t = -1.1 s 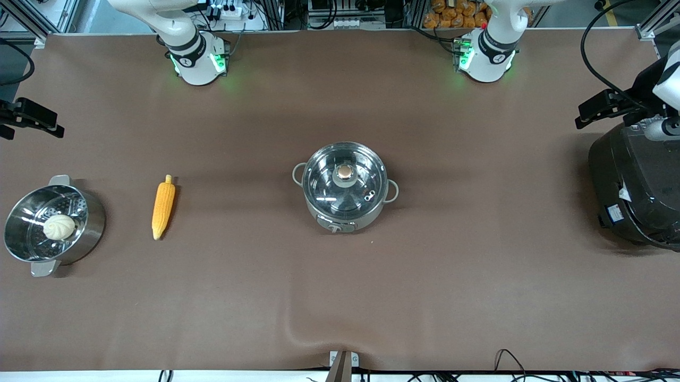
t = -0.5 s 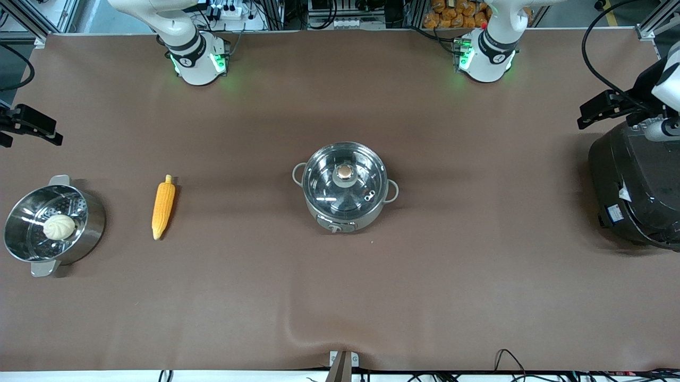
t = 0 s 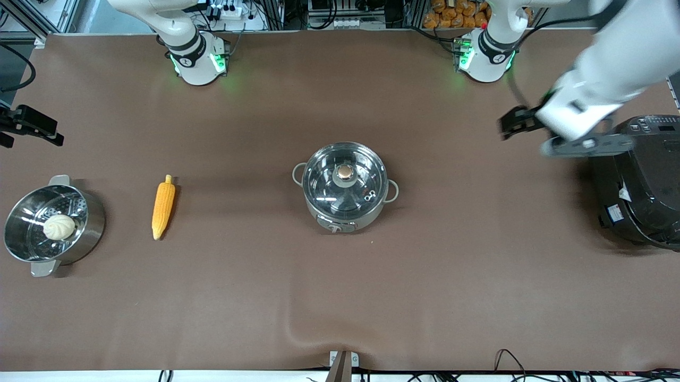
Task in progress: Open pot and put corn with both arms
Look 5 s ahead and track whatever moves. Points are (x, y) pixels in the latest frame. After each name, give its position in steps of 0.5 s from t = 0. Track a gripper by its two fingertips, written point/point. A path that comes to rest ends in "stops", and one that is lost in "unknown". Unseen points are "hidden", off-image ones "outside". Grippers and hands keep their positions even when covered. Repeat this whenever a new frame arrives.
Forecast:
yellow corn cob: (163, 207) (163, 207) (163, 207) (163, 207) (163, 207) (163, 208) (160, 210) (219, 202) (292, 186) (313, 186) (334, 185)
glass pot lid with knob: (345, 179) (345, 179) (345, 179) (345, 179) (345, 179) (345, 179) (350, 181) (430, 171) (493, 175) (494, 184) (495, 193)
robot's left gripper: (509, 135)/(552, 134) (400, 161)/(436, 152) (351, 178)/(382, 166) (335, 178)/(365, 166) (333, 177)/(359, 167) (337, 177)/(352, 171) (341, 176)/(357, 169) (436, 159)/(457, 153) (501, 170)/(521, 166) (510, 184)/(527, 181) (496, 190)/(512, 188)
robot's right gripper: (15, 144)/(61, 142) (21, 153)/(66, 151) (89, 198)/(125, 196) (136, 197)/(165, 196) (145, 203)/(173, 203) (157, 204)/(171, 204) (157, 205)/(168, 205) (215, 202)/(226, 204) (307, 173)/(319, 174) (336, 183)/(350, 185) (311, 187)/(342, 191)

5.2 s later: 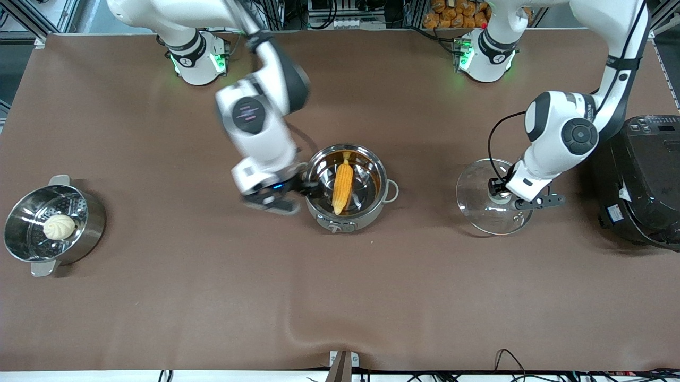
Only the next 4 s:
robot's left gripper: (494, 193)/(509, 191) (486, 198)/(501, 197) (483, 203)/(506, 200) (509, 199)/(542, 193) (553, 167)/(595, 158) (575, 155)/(618, 148) (575, 142)/(619, 136) stops
robot's right gripper: (284, 194)/(315, 200) (172, 216)/(205, 220) (100, 182)/(137, 182) (66, 149)/(106, 150) (58, 143)/(99, 145) (52, 135)/(94, 137) stops

